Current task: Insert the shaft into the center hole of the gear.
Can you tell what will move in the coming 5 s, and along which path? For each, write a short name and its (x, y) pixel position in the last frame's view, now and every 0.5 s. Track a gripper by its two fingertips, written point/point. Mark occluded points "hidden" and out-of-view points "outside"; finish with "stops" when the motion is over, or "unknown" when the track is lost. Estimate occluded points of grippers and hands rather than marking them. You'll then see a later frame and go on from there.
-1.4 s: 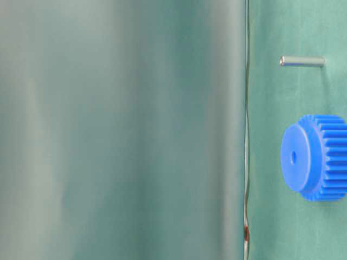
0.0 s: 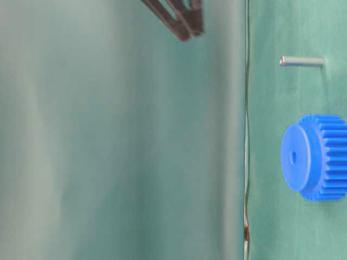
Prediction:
metal shaft: (303, 61) (303, 61) (303, 61) (287, 61) (262, 59) (245, 68) (242, 114) (247, 155) (264, 158) (275, 159) (278, 159)
black robot gripper: (199, 34)/(186, 40) (263, 62)/(243, 61) (290, 68)/(273, 67) (276, 67)/(265, 67) (250, 66)/(244, 68) (232, 75)/(227, 77) (228, 121)/(224, 122) (234, 163)/(230, 164) (251, 169)/(246, 170) (261, 172)/(256, 173) (264, 171)/(260, 172)

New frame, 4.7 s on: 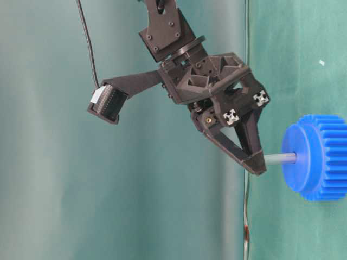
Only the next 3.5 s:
metal shaft: (275, 159) (280, 158) (285, 158) (293, 159) (302, 159) (307, 160) stops
black robot gripper: (261, 172)/(257, 173) (266, 171)/(262, 172) (271, 170)/(267, 171) (277, 171)/(268, 168) (283, 171)/(267, 165) (268, 158)/(250, 151) (220, 123)/(206, 120) (173, 88)/(162, 89)

